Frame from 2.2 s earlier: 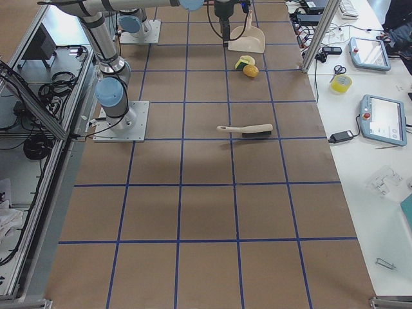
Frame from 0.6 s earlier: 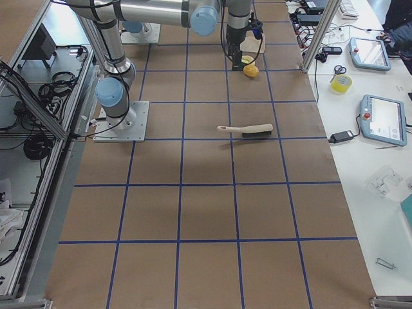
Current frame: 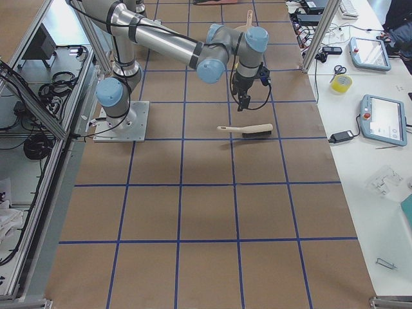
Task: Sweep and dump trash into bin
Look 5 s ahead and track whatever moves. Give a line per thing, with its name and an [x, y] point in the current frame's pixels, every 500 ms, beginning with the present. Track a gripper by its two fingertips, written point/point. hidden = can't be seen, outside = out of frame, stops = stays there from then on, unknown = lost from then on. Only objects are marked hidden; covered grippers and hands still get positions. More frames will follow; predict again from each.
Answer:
beige hand brush with black bristles: [248, 131] [248, 131] [248, 131] [248, 131] [248, 131] [248, 129] [253, 108] [251, 95] [248, 85] [245, 75] [243, 72]
robot's left gripper: outside [247, 2]/[233, 2] [250, 9]/[237, 8] [253, 10]/[239, 9] [255, 13]/[242, 13] [255, 16]/[242, 16] [254, 19]/[242, 18] [251, 20]/[243, 20] stops
robot's right gripper: [234, 96]/[239, 111] [226, 120]/[232, 134] [225, 124]/[229, 139] [225, 123]/[228, 137] [225, 129]/[226, 135] [226, 130]/[226, 134] [230, 108]/[231, 112] [230, 83]/[230, 86] [227, 73]/[227, 76] [225, 72]/[225, 75] [222, 69]/[222, 72]

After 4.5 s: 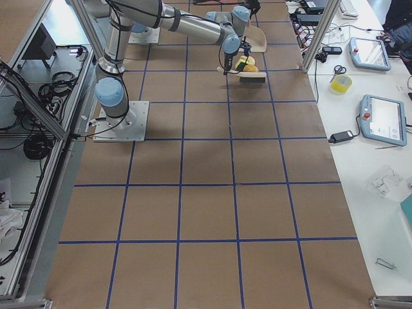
beige hand brush with black bristles: [245, 75] [243, 72] [240, 68] [239, 65] [240, 61] [241, 54] [242, 48] [243, 41] [242, 40] [240, 41] [238, 44]
yellow and green sponge: [241, 64] [241, 63] [240, 61] [240, 59] [241, 55] hidden hidden hidden hidden hidden [242, 39]
orange potato-shaped lump: [251, 70] [251, 67] [251, 65] [251, 62] [252, 57] hidden hidden hidden hidden [255, 42] [255, 43]
pale yellow curved bread piece: [248, 60] [248, 58] [248, 56] [248, 54] [248, 49] hidden hidden hidden hidden [251, 37] [251, 37]
robot's right gripper: [225, 72]/[225, 75] [222, 69]/[222, 72] [220, 65]/[219, 67] [219, 58]/[219, 61] [221, 55]/[220, 58] [223, 51]/[223, 54] [223, 44]/[223, 47] [223, 39]/[223, 42] [223, 35]/[223, 39] [220, 38]/[220, 41] [219, 42]/[219, 45]

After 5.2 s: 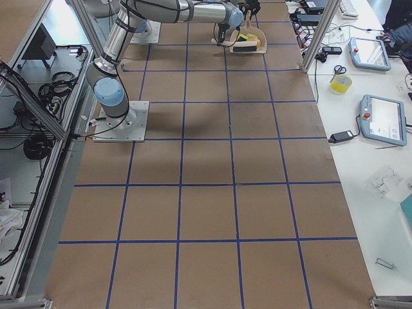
beige hand brush with black bristles: [238, 45] [238, 47] [247, 57] [257, 68] [260, 91] [259, 120] [257, 125] [255, 128] [253, 129] [250, 130] [249, 131]
beige dustpan: [248, 38] [248, 39] [250, 35] [251, 30] [247, 19] [239, 3] hidden hidden hidden hidden hidden
yellow and green sponge: [242, 39] [243, 39] hidden hidden hidden [234, 5] hidden hidden hidden hidden hidden
orange potato-shaped lump: [254, 43] [255, 44] hidden hidden hidden [245, 8] hidden hidden hidden hidden hidden
pale yellow curved bread piece: [251, 37] [250, 38] hidden hidden hidden [243, 2] hidden hidden hidden hidden hidden
robot's left gripper: [250, 21]/[245, 21] [250, 22]/[245, 22] [250, 23]/[245, 22] [250, 20]/[246, 20] [249, 10]/[244, 10] outside outside outside outside outside outside
robot's right gripper: [219, 43]/[219, 46] [219, 47]/[220, 49] [223, 50]/[223, 52] [235, 60]/[235, 63] [239, 85]/[240, 88] [236, 116]/[236, 121] [233, 125]/[234, 129] [231, 126]/[231, 130] [228, 127]/[229, 131] [227, 128]/[227, 133] [227, 127]/[227, 135]

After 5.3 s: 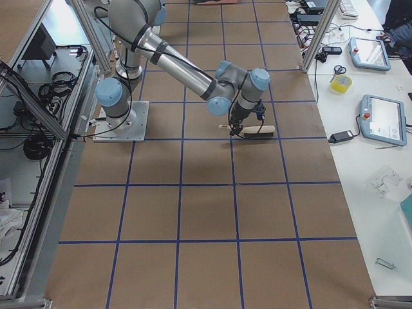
robot's right gripper: [230, 125]/[231, 134] [234, 97]/[235, 112] [232, 63]/[232, 77] [233, 37]/[230, 50] [238, 33]/[237, 46] [238, 35]/[239, 48] [234, 36]/[236, 49] stops

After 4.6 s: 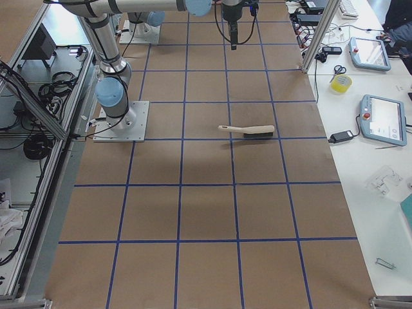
beige dustpan: hidden hidden hidden hidden hidden [251, 30] [249, 34] [247, 37] stops
robot's left gripper: outside outside outside outside [252, 9]/[247, 9] [251, 15]/[246, 15] [250, 19]/[246, 18] [250, 20]/[245, 20] [250, 22]/[244, 21] [253, 18]/[243, 18] [256, 10]/[244, 11]

